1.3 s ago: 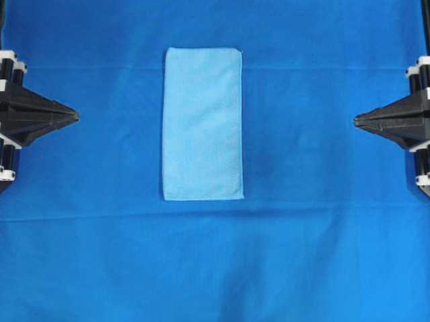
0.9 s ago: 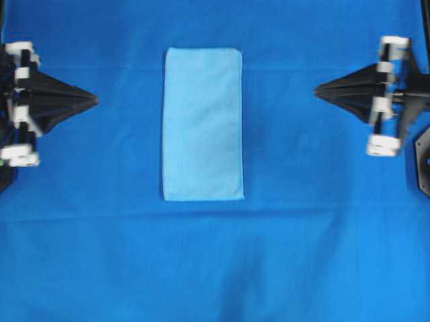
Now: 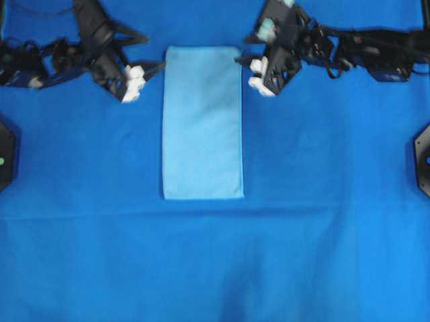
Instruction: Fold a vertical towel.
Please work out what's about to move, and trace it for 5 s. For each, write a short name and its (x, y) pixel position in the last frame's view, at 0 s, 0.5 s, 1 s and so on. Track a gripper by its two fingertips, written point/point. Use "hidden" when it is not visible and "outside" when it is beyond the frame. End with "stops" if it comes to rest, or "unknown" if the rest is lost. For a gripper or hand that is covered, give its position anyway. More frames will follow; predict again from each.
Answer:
light blue towel: (203, 124) (203, 124) (203, 124) (207, 118) (209, 107) (211, 112) (211, 131) (211, 137) stops
robot's left gripper: (148, 38)/(167, 69) (163, 42)/(182, 68) (172, 50)/(177, 58) (177, 50)/(180, 55) (177, 27)/(180, 32) (175, 41)/(177, 47) (171, 115)/(172, 121) (177, 158)/(177, 164) (177, 161)/(177, 166) (176, 150)/(175, 181) (159, 151)/(156, 184)
robot's right gripper: (234, 67)/(247, 34) (230, 66)/(242, 35) (230, 64)/(234, 53) (234, 61)/(239, 50) (238, 37)/(244, 25) (241, 49)/(246, 36) (245, 112)/(248, 99) (246, 147)/(248, 134) (244, 152)/(246, 139) (244, 176)/(246, 142) (258, 192)/(256, 154)

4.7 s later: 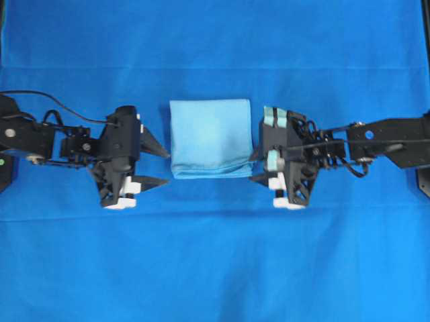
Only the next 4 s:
robot's left gripper: (169, 154)/(167, 185) (150, 144)/(147, 179) (97, 128)/(91, 166) (65, 125)/(60, 161) stops
robot's right gripper: (250, 186)/(250, 152) (262, 184)/(260, 143) (320, 160)/(316, 114) (355, 153)/(353, 112) stops

